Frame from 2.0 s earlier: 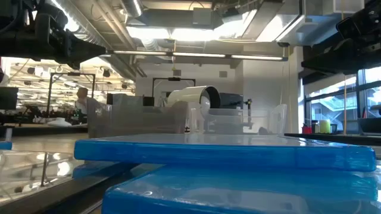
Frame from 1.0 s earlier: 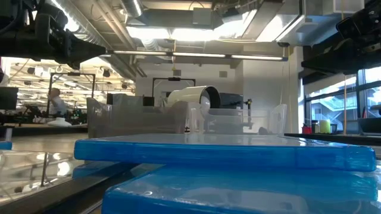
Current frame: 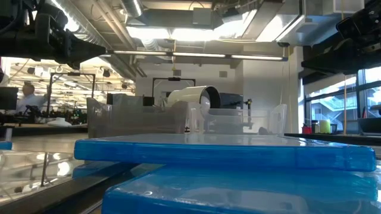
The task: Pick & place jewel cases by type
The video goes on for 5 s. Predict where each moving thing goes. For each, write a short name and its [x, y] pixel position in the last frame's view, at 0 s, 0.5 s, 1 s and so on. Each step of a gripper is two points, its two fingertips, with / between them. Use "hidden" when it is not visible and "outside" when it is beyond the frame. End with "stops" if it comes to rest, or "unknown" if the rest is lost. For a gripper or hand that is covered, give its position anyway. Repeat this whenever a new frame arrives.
robot's left gripper: [106, 52]/[106, 51] [106, 52]/[106, 52] [106, 52]/[106, 52] [106, 52]/[106, 52] [106, 52]/[106, 51] [106, 47]/[106, 47] [106, 48]/[106, 47] [106, 50]/[105, 46] [107, 53]/[104, 41] [112, 37]/[106, 24] [161, 30]/[159, 18]
robot's right gripper: [306, 56]/[303, 57] [306, 56]/[303, 57] [306, 56]/[303, 57] [304, 58]/[302, 58] [301, 59]/[299, 59] [307, 52]/[305, 56] [304, 55]/[302, 59] [305, 50]/[300, 65] [306, 49]/[300, 66] [310, 15]/[299, 31] outside

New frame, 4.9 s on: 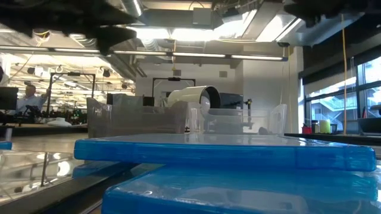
robot's left gripper: [141, 33]/[139, 21] [217, 38]/[216, 24] [229, 52]/[229, 40] [231, 43]/[230, 34] [230, 45]/[231, 38] stops
robot's right gripper: outside/[283, 0] [282, 9]/[275, 10] outside outside outside outside outside outside outside outside outside

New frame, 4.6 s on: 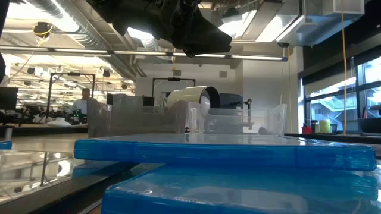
robot's left gripper: [230, 47]/[230, 40] [230, 47]/[230, 40] [233, 49]/[234, 41] [259, 37]/[260, 27] [309, 84]/[312, 80] [303, 105]/[303, 105] [293, 132]/[293, 132] [285, 143]/[285, 143] [271, 144]/[273, 146] [270, 131]/[272, 132] [245, 131]/[245, 132]
robot's right gripper: outside outside outside outside outside outside outside [380, 144]/[380, 144] [353, 143]/[354, 143] [333, 137]/[333, 136] [331, 117]/[331, 117]

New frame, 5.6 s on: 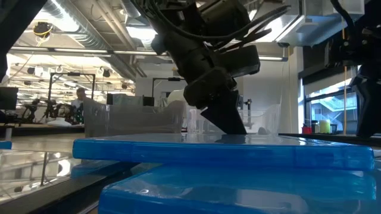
robot's left gripper: [245, 141]/[246, 142] [242, 137]/[242, 139] [244, 136]/[243, 137] [244, 135]/[245, 136] [240, 139]/[241, 141] [238, 141]/[239, 142] [237, 143]/[239, 145] [236, 140]/[239, 145] [242, 150]/[247, 155] stops
robot's right gripper: [366, 129]/[366, 129] [361, 127]/[359, 127] [363, 128]/[356, 126] [363, 128]/[356, 126] outside/[379, 125] outside outside outside outside outside outside

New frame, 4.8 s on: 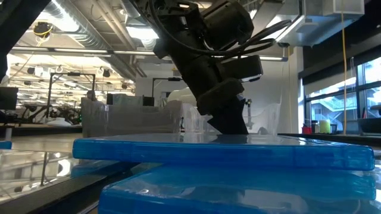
clear jewel case with black tray: [333, 149] [333, 149] [333, 149] [333, 149] [333, 147] [332, 142] [329, 136] [327, 134] [314, 119] [304, 111] [294, 103]
blue Blu-ray case: [220, 149] [220, 149] [220, 149] [220, 149] [220, 149] [220, 149] [220, 149] [219, 149] [199, 148] [196, 149] [192, 149]
robot's right gripper: outside outside outside outside outside/[378, 138] outside/[375, 126] [380, 117]/[362, 112] [380, 114]/[359, 109] [361, 80]/[339, 78] [342, 65]/[323, 62] [331, 58]/[313, 50]

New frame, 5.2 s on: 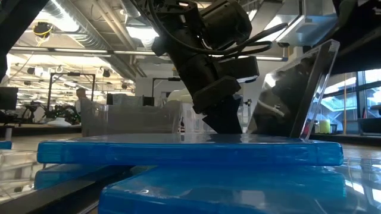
clear jewel case with black tray: [290, 100] [291, 99] [298, 101] [307, 105] [303, 104] [302, 105] [303, 97] [304, 50] [289, 31] [267, 43] [250, 65]
blue Blu-ray case: [190, 149] [187, 149] [179, 149] [160, 149] [146, 149] [135, 149] stops
robot's left gripper: [240, 148]/[243, 151] [240, 148]/[243, 151] [239, 149]/[242, 152] [239, 149]/[242, 152] [237, 150]/[240, 153] [230, 144]/[232, 147] [227, 102]/[228, 98] [209, 54]/[207, 47] [202, 38]/[198, 26] [200, 53]/[200, 46] [197, 64]/[198, 60]
robot's right gripper: [319, 60]/[305, 51] [317, 53]/[299, 37] [333, 55]/[307, 36] [343, 57]/[319, 42] [337, 50]/[324, 41] [340, 53]/[330, 48] [335, 41]/[328, 37] outside outside [252, 2]/[253, 2] [225, 33]/[226, 34]

